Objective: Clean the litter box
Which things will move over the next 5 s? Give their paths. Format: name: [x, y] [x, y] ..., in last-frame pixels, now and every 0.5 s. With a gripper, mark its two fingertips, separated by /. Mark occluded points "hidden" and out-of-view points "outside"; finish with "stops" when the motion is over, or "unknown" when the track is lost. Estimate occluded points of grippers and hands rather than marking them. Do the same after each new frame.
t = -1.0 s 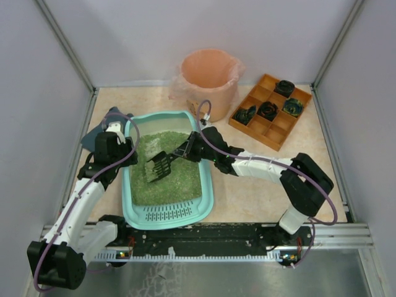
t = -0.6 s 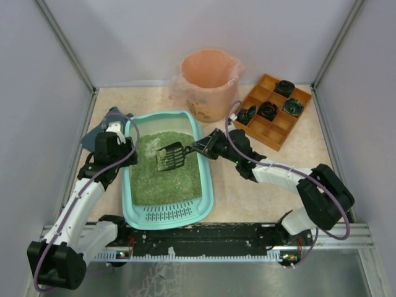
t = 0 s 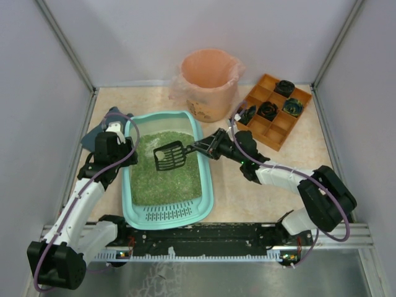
black slotted litter scoop: [176, 154] [171, 153] [171, 145] [172, 138] [172, 130] [187, 90] [210, 68] [220, 68] [224, 66] [219, 63] [214, 56]
small pale green litter clump: [160, 155] [160, 151] [160, 143] [160, 135] [160, 128] [178, 86] [204, 62] [214, 63] hidden hidden hidden
robot's right gripper: [192, 144]/[193, 145] [187, 142]/[187, 143] [191, 136]/[191, 137] [188, 134]/[188, 135] [189, 120]/[190, 121] [206, 83]/[207, 85] [227, 64]/[228, 65] [231, 64]/[233, 65] [231, 61]/[233, 61] [221, 60]/[224, 59] [217, 60]/[219, 59]

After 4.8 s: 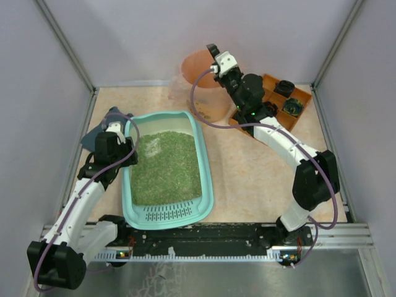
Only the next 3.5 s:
black slotted litter scoop: [216, 57] [210, 55] [187, 103] [177, 149] [177, 161] [178, 159] stops
robot's left gripper: [125, 156]/[137, 154] [125, 156]/[137, 154] [125, 156]/[137, 154] [125, 156]/[137, 154] [125, 156]/[137, 154] [124, 156]/[138, 154] [117, 150]/[134, 147] [111, 145]/[129, 142]
robot's right gripper: [217, 59]/[219, 58] [222, 53]/[224, 52] [197, 100]/[199, 99] [176, 142]/[178, 140] [169, 159]/[170, 157] [166, 164]/[177, 152] [170, 148]/[185, 135] [219, 123]/[239, 118]

